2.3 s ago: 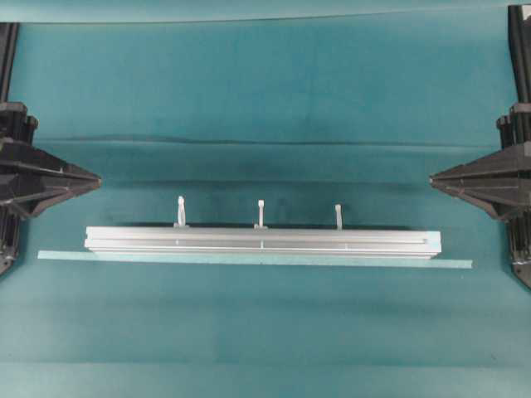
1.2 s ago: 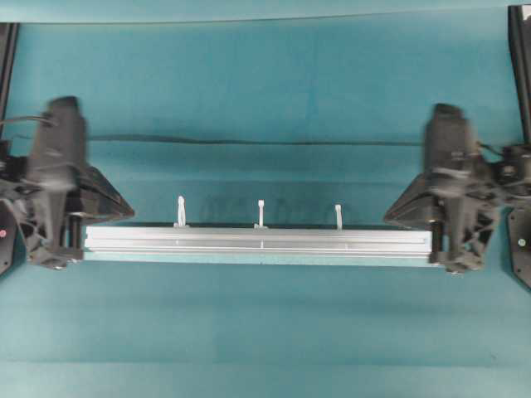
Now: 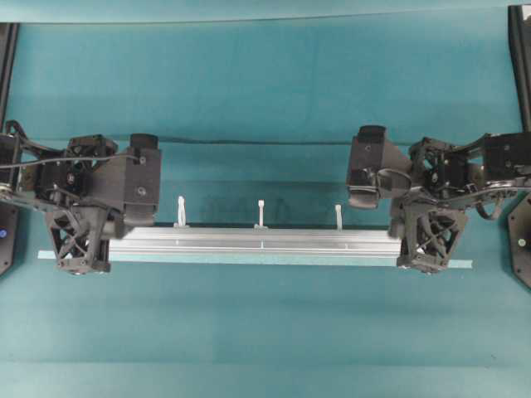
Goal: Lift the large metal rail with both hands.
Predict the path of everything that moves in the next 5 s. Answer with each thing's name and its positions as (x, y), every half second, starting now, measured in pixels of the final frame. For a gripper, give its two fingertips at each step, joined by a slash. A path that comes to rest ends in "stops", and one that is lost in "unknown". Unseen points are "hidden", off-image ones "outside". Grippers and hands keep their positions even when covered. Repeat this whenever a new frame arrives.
large aluminium rail: (263, 242) (263, 242) (263, 242) (263, 242) (263, 242) (262, 238) (261, 232) (259, 226) (260, 213) (260, 185) (256, 153)
left gripper: (135, 218)/(134, 228) (145, 214)/(144, 248) (154, 213)/(152, 261) (160, 216)/(158, 262) (166, 219)/(164, 264) (164, 219)/(163, 259) (158, 216)/(156, 249) (151, 213)/(150, 240) (141, 200)/(140, 228) (121, 172)/(120, 203) (97, 136)/(95, 174)
right gripper: (388, 220)/(387, 232) (379, 216)/(378, 249) (372, 215)/(371, 260) (368, 218)/(366, 262) (364, 221)/(362, 264) (365, 221)/(363, 260) (370, 219)/(368, 251) (375, 217)/(374, 242) (389, 201)/(388, 228) (407, 174)/(406, 205) (420, 146)/(419, 183)

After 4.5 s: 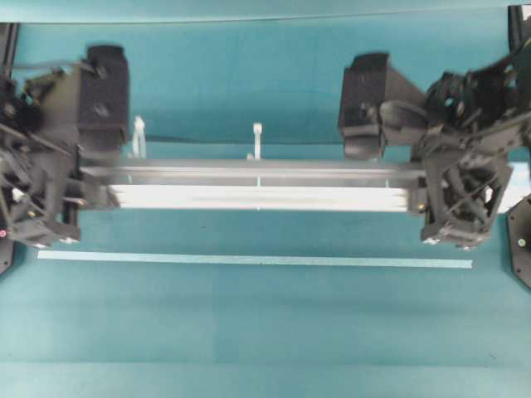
large aluminium rail: (260, 185) (256, 152) (256, 145) (256, 142) (264, 158) (265, 184) (260, 204) (259, 215) (261, 225) (263, 235) (263, 240)
left gripper: (121, 172)/(119, 202) (97, 136)/(95, 174) (96, 130)/(95, 169) (97, 127)/(96, 166) (118, 143)/(116, 178) (139, 171)/(137, 200) (149, 193)/(148, 218) (157, 205)/(156, 228) (164, 216)/(162, 238) (169, 226)/(167, 247) (170, 232)/(169, 252)
right gripper: (407, 173)/(406, 205) (420, 146)/(419, 183) (422, 137)/(421, 175) (423, 133)/(421, 172) (419, 149)/(417, 184) (398, 176)/(396, 204) (377, 197)/(375, 221) (367, 210)/(365, 233) (363, 221)/(361, 242) (360, 230)/(359, 250) (359, 235)/(357, 254)

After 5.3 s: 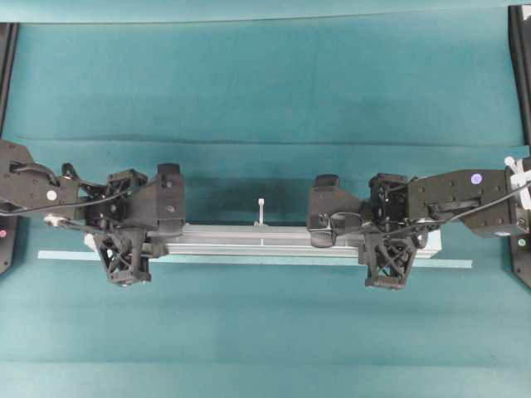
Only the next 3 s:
left gripper: (171, 232)/(169, 252) (170, 231)/(168, 251) (170, 232)/(168, 252) (167, 222)/(164, 261) (165, 210)/(163, 257) (156, 201)/(155, 247) (142, 184)/(141, 232)
right gripper: (358, 235)/(357, 255) (359, 236)/(358, 255) (360, 236)/(358, 256) (364, 226)/(363, 265) (363, 213)/(361, 258) (368, 192)/(365, 239) (379, 180)/(375, 231)

